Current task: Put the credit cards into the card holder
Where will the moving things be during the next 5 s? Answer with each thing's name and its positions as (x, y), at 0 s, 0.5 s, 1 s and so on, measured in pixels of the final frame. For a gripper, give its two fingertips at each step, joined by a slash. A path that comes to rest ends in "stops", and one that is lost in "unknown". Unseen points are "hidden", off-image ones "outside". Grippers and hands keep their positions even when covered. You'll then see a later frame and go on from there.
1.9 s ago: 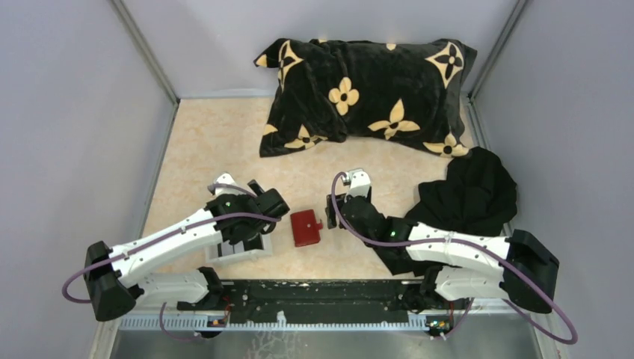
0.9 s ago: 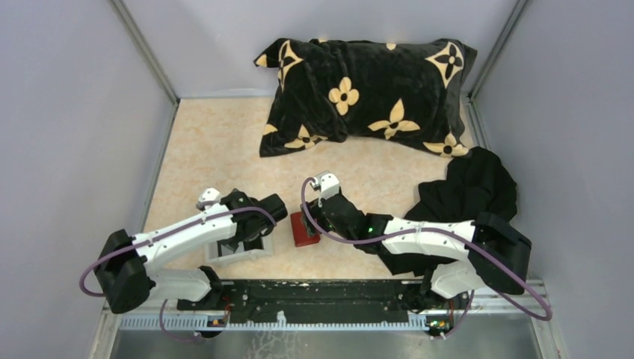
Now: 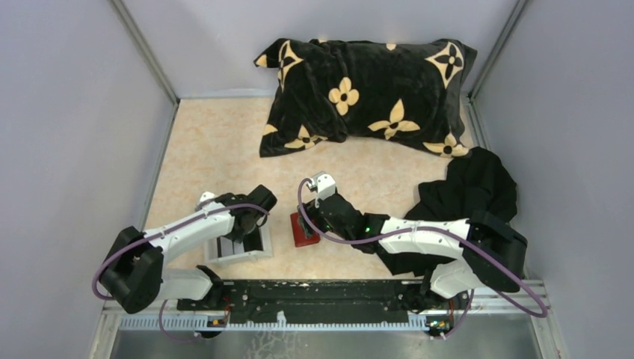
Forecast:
white card tray: (239, 242) (245, 228) (250, 199) (253, 185) stops
robot's left gripper: (236, 231)/(245, 212) (249, 213)/(255, 206) (265, 186)/(268, 185) (268, 187)/(281, 182) (266, 184)/(281, 177) (269, 189)/(285, 182) (284, 202)/(300, 198) (283, 222)/(298, 218) (282, 221)/(297, 216) (259, 183)/(284, 175) (243, 178)/(266, 170)
robot's right gripper: (299, 219)/(318, 208) (297, 219)/(316, 208) (298, 217)/(317, 208) (300, 222)/(318, 215) (296, 228)/(313, 221) (301, 232)/(318, 225) (308, 232)/(325, 227) (307, 233)/(322, 229) (307, 233)/(321, 229) (301, 222)/(315, 215) (296, 213)/(310, 206)

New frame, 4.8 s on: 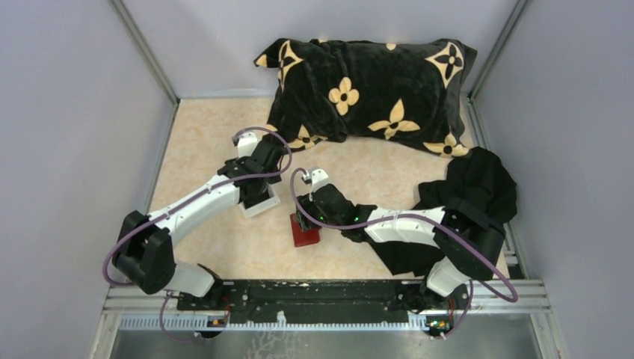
white card tray: (253, 185) (253, 185) (256, 185) (266, 184) (274, 184) stops
robot's left gripper: (244, 181)/(268, 173) (256, 170)/(274, 164) (266, 166)/(267, 166) (271, 165)/(272, 164) (281, 170)/(287, 163) (276, 171)/(289, 158) (273, 160)/(291, 156) (278, 161)/(294, 162) (272, 166)/(288, 166) (274, 168)/(289, 168) (271, 178)/(286, 177)
robot's right gripper: (295, 216)/(309, 209) (297, 212)/(311, 205) (301, 215)/(315, 208) (304, 212)/(317, 205) (313, 213)/(327, 206) (312, 207)/(327, 201) (306, 203)/(321, 197) (304, 200)/(318, 194) (305, 195)/(320, 189) stops

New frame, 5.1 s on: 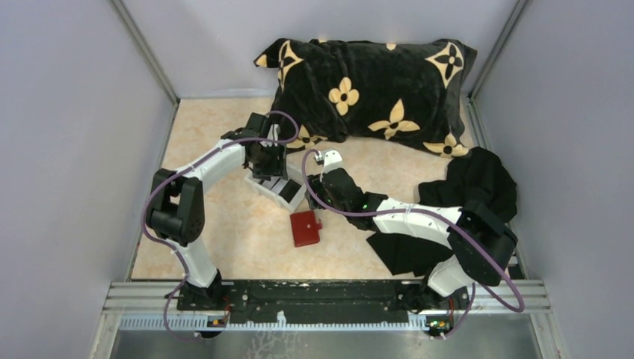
white card tray: (276, 183) (276, 183) (279, 185) (281, 186) (281, 186) (281, 186) (281, 186) (281, 186) (281, 186) (284, 188) (289, 193)
robot's left gripper: (271, 178)/(286, 177) (273, 185)/(288, 184) (283, 189)/(288, 189) (290, 190)/(291, 190) (295, 187)/(296, 187) (300, 188)/(302, 188) stops
robot's right gripper: (307, 193)/(322, 187) (306, 195)/(321, 189) (306, 197)/(321, 192) (306, 197)/(321, 192) (306, 197)/(321, 191) (306, 197)/(320, 192) (297, 194)/(312, 188) (294, 196)/(308, 191) (291, 195)/(304, 191) (291, 196)/(303, 193) (290, 198)/(301, 196)

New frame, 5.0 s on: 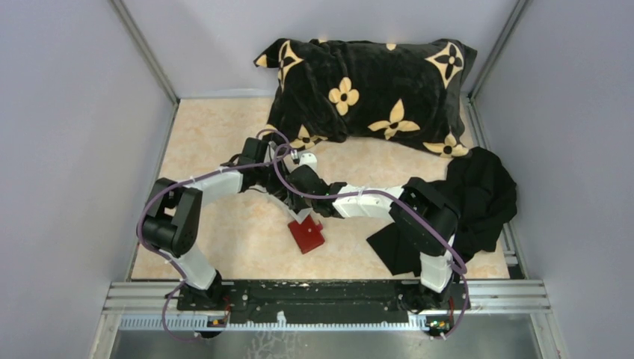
white card tray: (288, 192) (293, 195) (300, 195) (305, 193) (302, 195) (297, 198) stops
robot's left gripper: (298, 191)/(302, 189) (298, 191)/(301, 189) (301, 195)/(305, 192) (308, 198)/(312, 196) (303, 201)/(308, 198) (304, 195)/(310, 191) (296, 182)/(305, 177) (275, 193)/(288, 188) (269, 203)/(285, 197) (264, 206)/(279, 200) (263, 212)/(277, 205)
robot's right gripper: (290, 198)/(301, 196) (297, 196)/(309, 194) (310, 187)/(322, 186) (313, 177)/(324, 175) (313, 181)/(326, 177) (315, 189)/(327, 184) (310, 175)/(323, 170) (294, 185)/(307, 179) (289, 193)/(302, 185) (289, 193)/(303, 186) (293, 187)/(307, 182)

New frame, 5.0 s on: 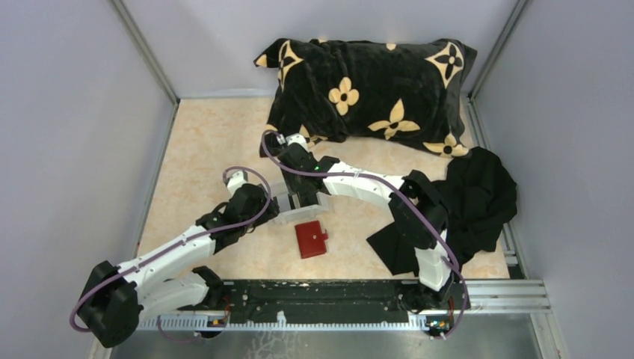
robot's left gripper: (262, 212)/(277, 204) (266, 207)/(277, 202) (273, 198)/(273, 198) (268, 200)/(268, 200) stops
robot's right gripper: (293, 187)/(307, 181) (294, 185)/(308, 180) (297, 192)/(311, 187) (294, 193)/(308, 188) (292, 193)/(308, 187) (296, 193)/(305, 190) (297, 193)/(299, 192) (303, 195)/(304, 195) (295, 197)/(307, 191) stops

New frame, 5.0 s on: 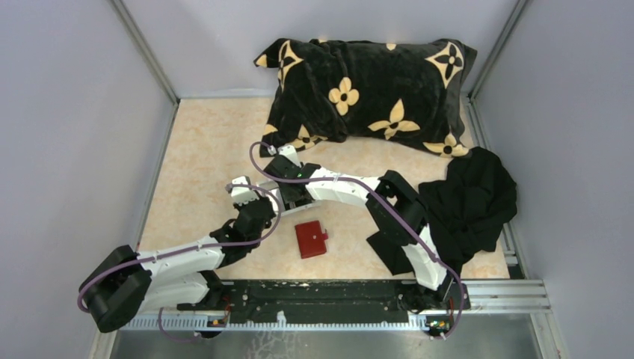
robot's left gripper: (266, 197)/(267, 197) (266, 197)/(266, 197) (268, 197)/(268, 197) (266, 199)/(266, 199) (265, 198)/(266, 198) (265, 198)/(266, 198) (265, 198)/(266, 198) (266, 198)/(266, 198) (266, 196)/(266, 196) (263, 191)/(271, 189) (270, 187)/(282, 183)

